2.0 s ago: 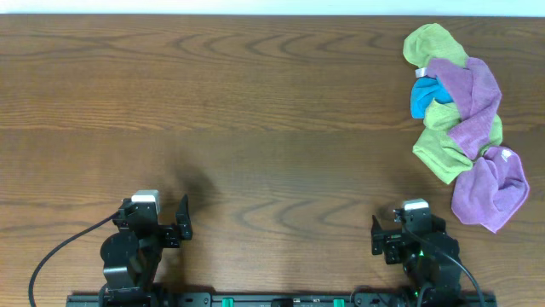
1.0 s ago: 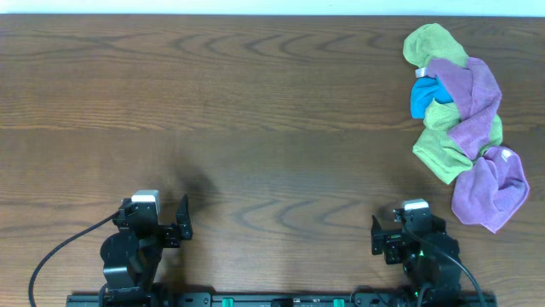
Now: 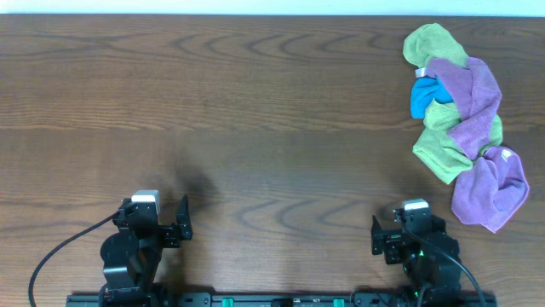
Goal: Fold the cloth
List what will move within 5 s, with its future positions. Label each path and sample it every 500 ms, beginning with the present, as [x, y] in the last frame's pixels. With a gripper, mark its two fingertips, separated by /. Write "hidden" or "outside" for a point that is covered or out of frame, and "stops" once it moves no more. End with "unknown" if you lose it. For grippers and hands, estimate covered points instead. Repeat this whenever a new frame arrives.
purple cloth: [471, 101] [471, 101] [471, 101] [471, 101] [471, 101] [471, 101] [471, 101] [471, 101] [471, 100] [470, 92] [420, 122]
robot's right gripper: [374, 218]/[418, 211] [380, 207]/[425, 202] [395, 177]/[446, 175] [392, 144]/[442, 141] [403, 113]/[455, 113] [468, 113]/[517, 133] [456, 122]/[496, 142] [462, 125]/[495, 147] [459, 126]/[474, 137] [483, 115]/[483, 115] [411, 125]/[411, 125]

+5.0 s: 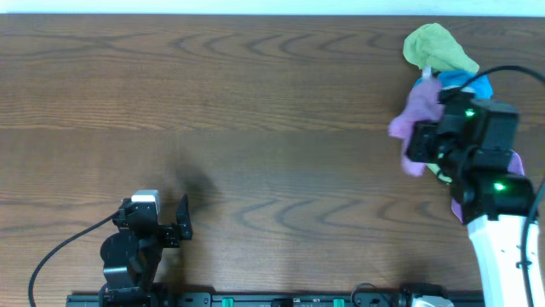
purple cloth: [420, 122] [306, 160] [267, 159] [278, 157] [278, 157] [278, 157] [278, 157] [274, 162] [266, 170] [278, 173] [305, 156]
robot's left gripper: [145, 197]/[186, 198] [145, 197]/[186, 198] [145, 197]/[185, 198] [147, 196]/[188, 198] [147, 183]/[187, 181] [153, 171]/[190, 162] [156, 172]/[191, 162] [154, 172]/[190, 162] [140, 166]/[178, 154] [138, 162]/[176, 150] [138, 161]/[176, 150]
robot's right gripper: [411, 125]/[411, 125] [307, 144]/[307, 144] [288, 138]/[292, 136] [307, 148]/[339, 140] [278, 189]/[300, 169] [269, 196]/[287, 174] [272, 183]/[279, 176] [274, 155]/[274, 155] [251, 142]/[251, 142] [307, 134]/[307, 134] [306, 109]/[307, 109]

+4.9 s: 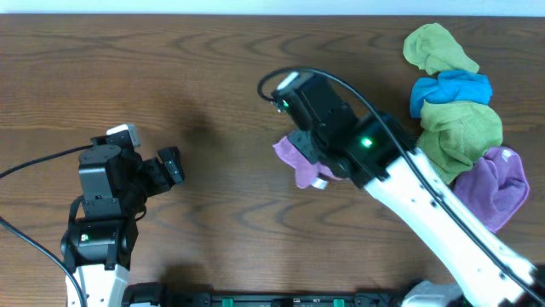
purple cloth: [307, 161] [297, 134] [297, 134] [297, 134] [297, 134] [292, 134] [281, 125] [267, 110] stops
robot's left gripper: [138, 161]/[176, 150] [139, 161]/[177, 150] [139, 162]/[177, 150] [139, 162]/[177, 150] [138, 162]/[177, 150] [137, 162]/[176, 150] [137, 162]/[176, 150] [138, 164]/[176, 152] [135, 161]/[174, 149] [122, 154]/[165, 142] [120, 154]/[163, 143]
robot's right gripper: [313, 119]/[313, 119] [329, 83]/[355, 67] [288, 126]/[316, 118] [283, 145]/[307, 143] [282, 146]/[299, 145] [286, 137]/[286, 137] [252, 81]/[253, 81] [284, 81]/[306, 78] [263, 145]/[286, 130] [264, 156]/[280, 143] [266, 155]/[279, 143]

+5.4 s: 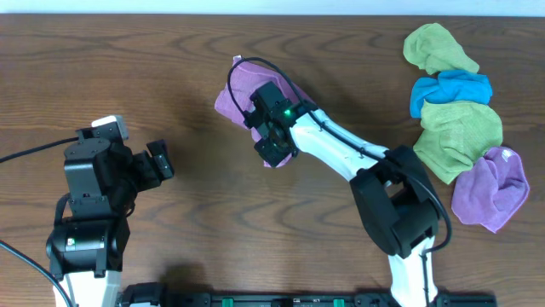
purple cloth: [264, 108] [250, 136] [241, 155] [241, 155] [241, 155] [241, 155] [241, 155] [241, 155] [248, 153] [260, 150] [260, 150]
robot's left gripper: [120, 154]/[163, 143] [108, 156]/[153, 142] [108, 156]/[152, 142] [108, 156]/[152, 142] [108, 156]/[152, 142] [108, 156]/[152, 142] [108, 156]/[152, 142] [108, 156]/[152, 142] [108, 156]/[152, 142] [108, 157]/[152, 143] [126, 173]/[168, 160]
robot's right gripper: [271, 153]/[271, 153] [214, 209]/[229, 191] [257, 192]/[276, 173] [267, 183]/[283, 170] [268, 180]/[282, 169] [267, 180]/[280, 170] [268, 182]/[283, 170] [272, 183]/[280, 176] [284, 174]/[284, 174] [318, 154]/[326, 153] [305, 152]/[331, 151]

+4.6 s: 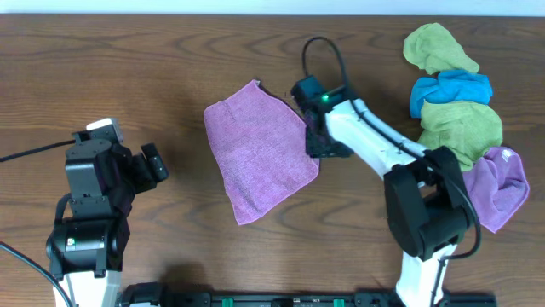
robot's left gripper: [110, 160]/[154, 147] [131, 179]/[171, 164] [184, 196]/[211, 176] [211, 214]/[226, 189] [216, 228]/[227, 200] [223, 225]/[237, 198] [237, 220]/[253, 194] [242, 213]/[245, 209] [247, 198]/[247, 198] [252, 190]/[252, 190] [253, 191]/[253, 190]
robot's right gripper: [323, 152]/[341, 152] [305, 150]/[331, 148] [332, 130]/[357, 133] [325, 126]/[349, 129] [321, 124]/[345, 127] [321, 123]/[344, 126] [321, 123]/[344, 126] [321, 123]/[344, 127] [322, 132]/[346, 135] [319, 157]/[341, 160] [307, 155]/[329, 157]

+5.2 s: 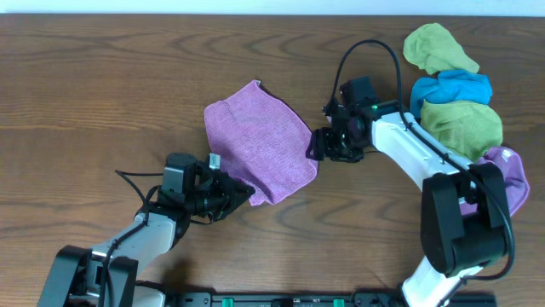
purple cloth: [261, 143] [261, 143] [261, 143] [276, 119] [264, 100] [269, 82] [272, 59] [277, 88] [282, 116] [285, 139] [285, 139]
robot's left gripper: [253, 191]/[253, 191] [253, 191]/[254, 191] [254, 189]/[254, 188] [233, 119]/[233, 119] [224, 88]/[224, 88] [222, 44]/[222, 44] [221, 46]/[221, 45] [228, 100]/[228, 99] [235, 140]/[236, 140] [212, 159]/[238, 150] [219, 168]/[243, 154]
robot's right gripper: [307, 155]/[329, 157] [307, 156]/[326, 158] [312, 164]/[312, 164] [317, 122]/[317, 122] [318, 90]/[318, 90] [322, 55]/[322, 55] [329, 50]/[329, 50] [334, 93]/[334, 93] [339, 124]/[339, 124] [340, 162]/[340, 162] [337, 159]/[342, 158]

